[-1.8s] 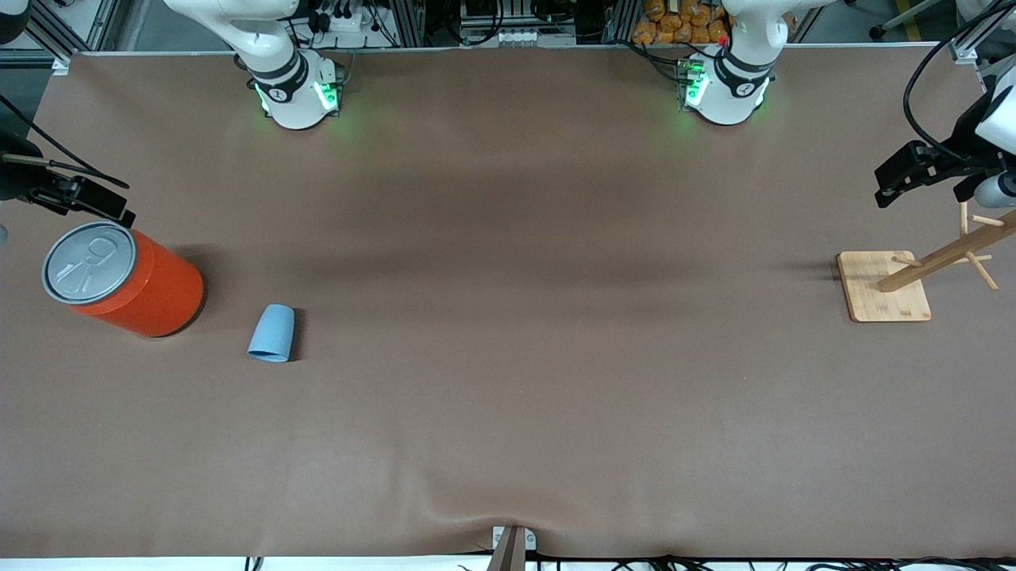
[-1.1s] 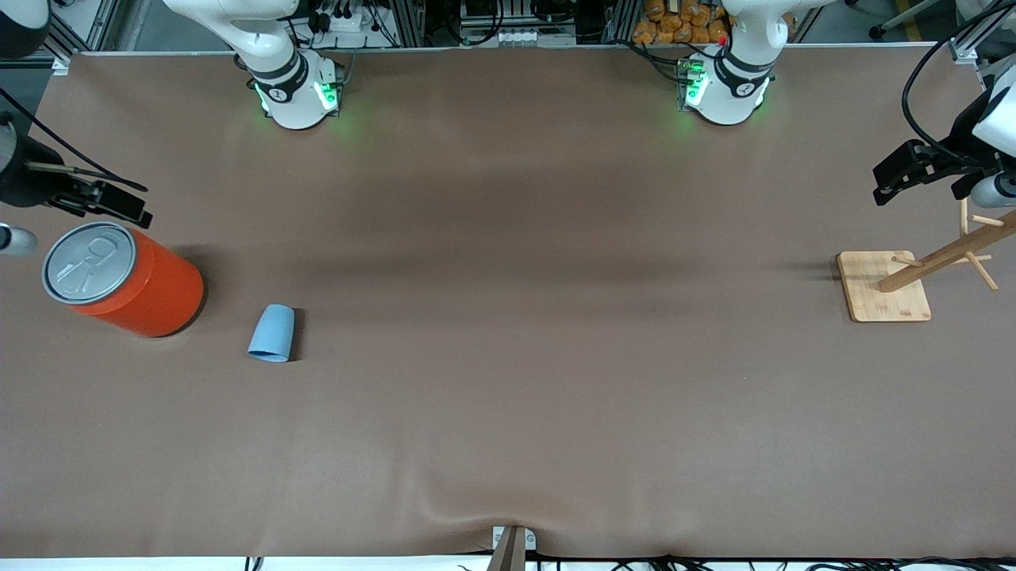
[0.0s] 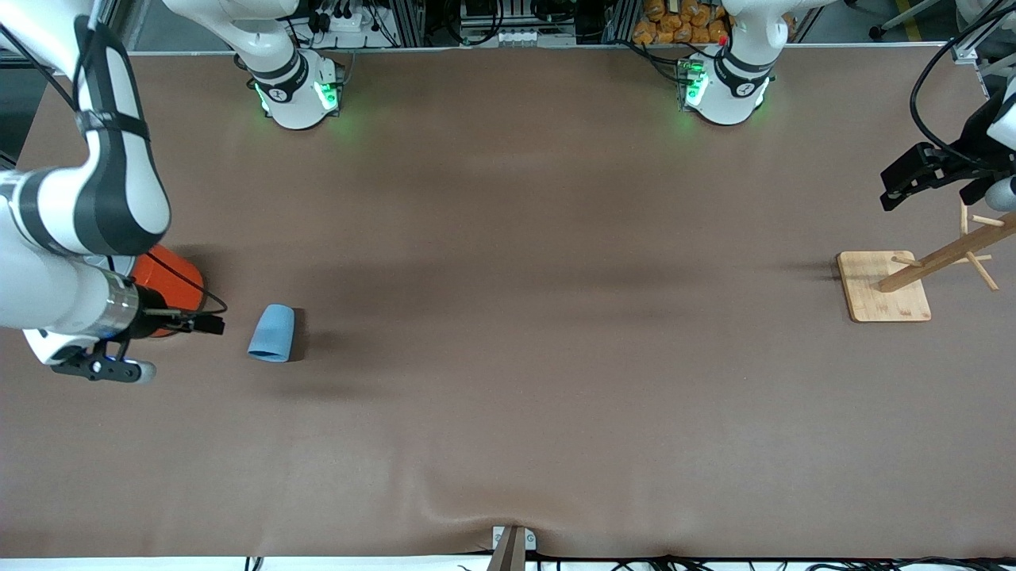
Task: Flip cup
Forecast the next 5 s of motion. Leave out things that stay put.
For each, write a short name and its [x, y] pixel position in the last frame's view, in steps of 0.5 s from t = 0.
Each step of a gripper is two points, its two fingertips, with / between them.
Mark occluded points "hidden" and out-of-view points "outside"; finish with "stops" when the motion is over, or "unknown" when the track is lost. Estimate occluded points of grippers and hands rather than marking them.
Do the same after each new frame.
light blue cup: [273, 333] [273, 333] [273, 333] [274, 333] [313, 324] [353, 315] [389, 306] hidden hidden [510, 241] [521, 238]
robot's left gripper: [887, 205]/[959, 199] [887, 215]/[959, 209] [886, 214]/[957, 209] [882, 221]/[952, 216] [901, 220]/[972, 213] [900, 220]/[971, 213] [900, 221]/[971, 214] [898, 221]/[968, 214] [891, 223]/[961, 217] [884, 229]/[953, 224] [809, 263]/[858, 261]
robot's right gripper: [168, 321]/[218, 328] [216, 341]/[259, 347] [232, 337]/[272, 338] [240, 339]/[280, 340] [256, 338]/[290, 338] [288, 331]/[324, 326] [378, 317]/[415, 300] [452, 292]/[477, 260] [491, 271]/[501, 236] [508, 261]/[514, 228] [527, 252]/[530, 221]

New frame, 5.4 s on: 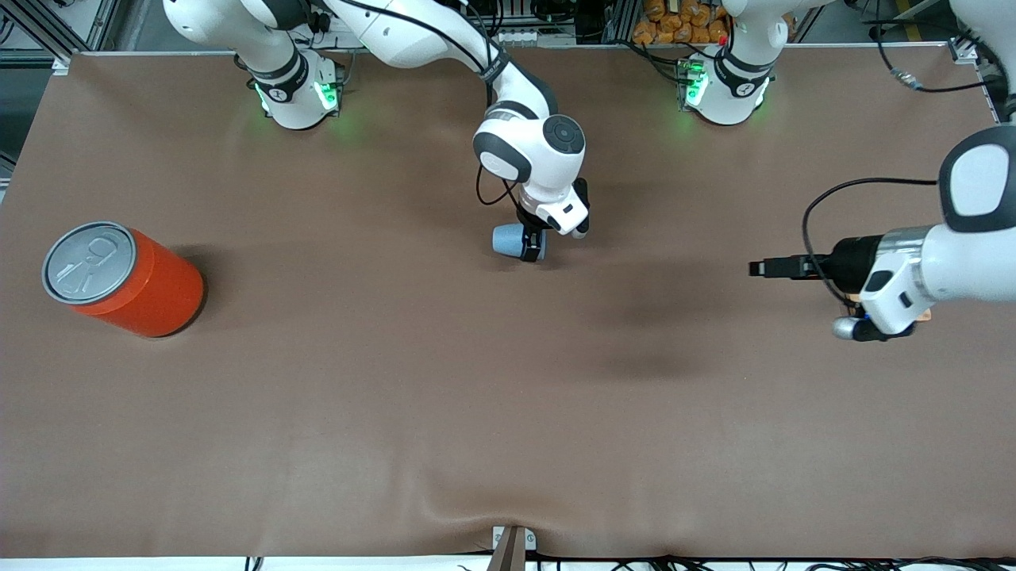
light blue cup: [521, 239] [521, 239] [521, 239] [521, 239] [521, 239] [521, 239] [521, 239] [521, 239] [521, 239] [545, 243] [638, 259]
robot's left gripper: [751, 269]/[789, 267] [706, 279]/[731, 277] [668, 268]/[677, 269] [637, 265]/[640, 266] [598, 253]/[603, 259] [567, 250]/[572, 256] [565, 241]/[570, 246] [550, 236]/[557, 241] [537, 234]/[543, 238] [530, 234]/[531, 234] [556, 255]/[557, 256]
robot's right gripper: [524, 259]/[524, 229] [526, 258]/[525, 226] [514, 258]/[517, 219] [435, 282]/[455, 235] [286, 299]/[325, 254] [155, 310]/[204, 273] [90, 265]/[151, 240] [91, 195]/[150, 205] [41, 193]/[100, 211] [29, 196]/[86, 214] [36, 192]/[94, 209]

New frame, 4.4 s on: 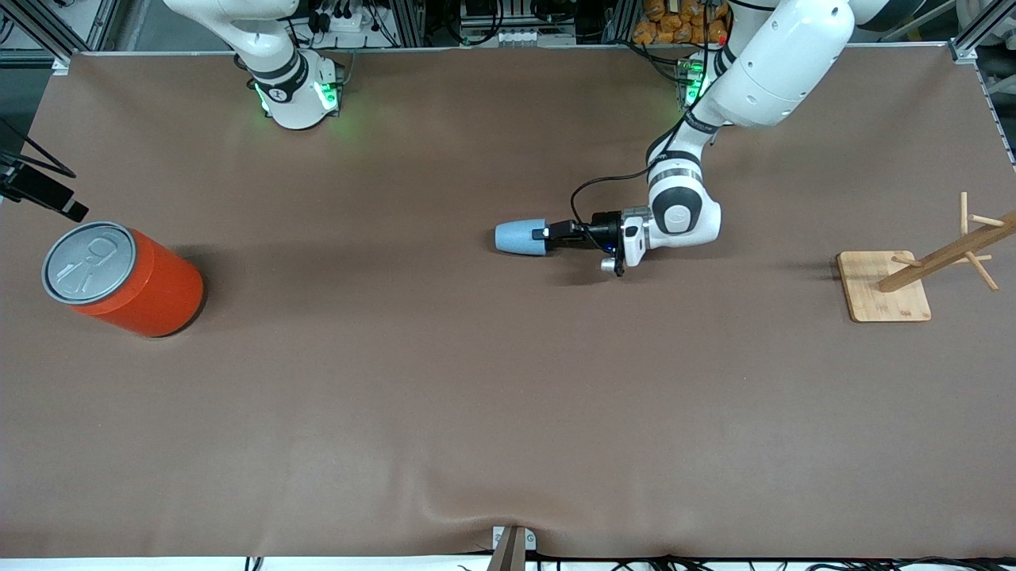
light blue cup: [521, 239] [613, 255] [706, 270] [782, 283] [787, 285] [792, 287] [787, 292] [780, 300] [773, 305] [766, 308] [759, 311]
wooden mug rack: [919, 271] [920, 273] [920, 276] [921, 279] [921, 284] [921, 289] stops
robot's left gripper: [533, 234]/[535, 236] [539, 246]/[540, 246] [660, 278]/[661, 279] [797, 282]/[799, 283] [804, 289]/[806, 289] [793, 289]/[795, 289] [781, 292]/[784, 292] [778, 301]/[780, 301] [762, 312]/[764, 311] [763, 313]/[765, 312] [750, 314]/[752, 314]

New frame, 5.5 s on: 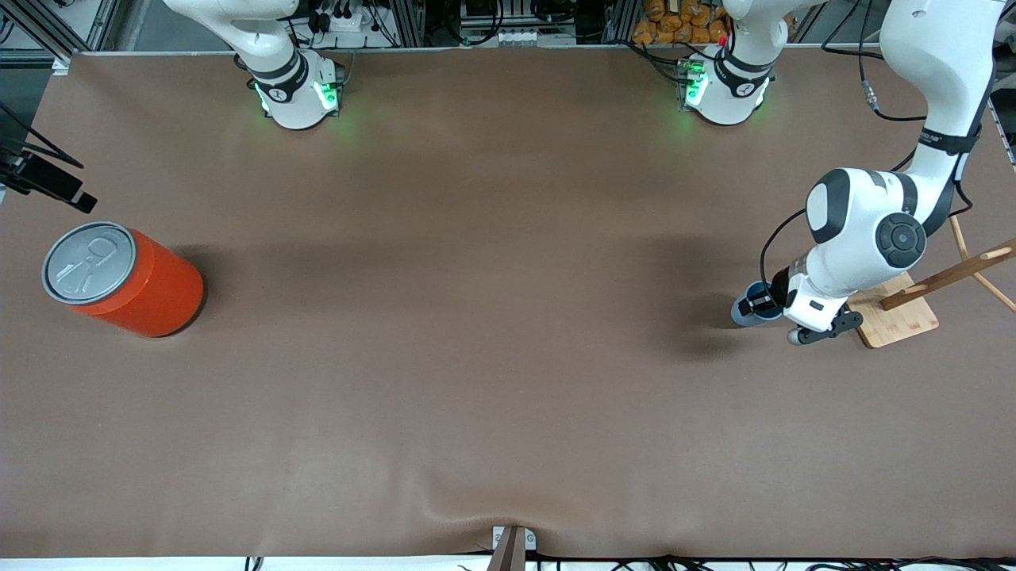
robot's left gripper: [744, 311]/[763, 305] [780, 301]/[825, 286] [810, 272]/[870, 259] [800, 240]/[861, 229] [818, 238]/[879, 230] [838, 240]/[904, 232] [847, 237]/[915, 228] [861, 217]/[928, 207] [862, 202]/[929, 192] stops

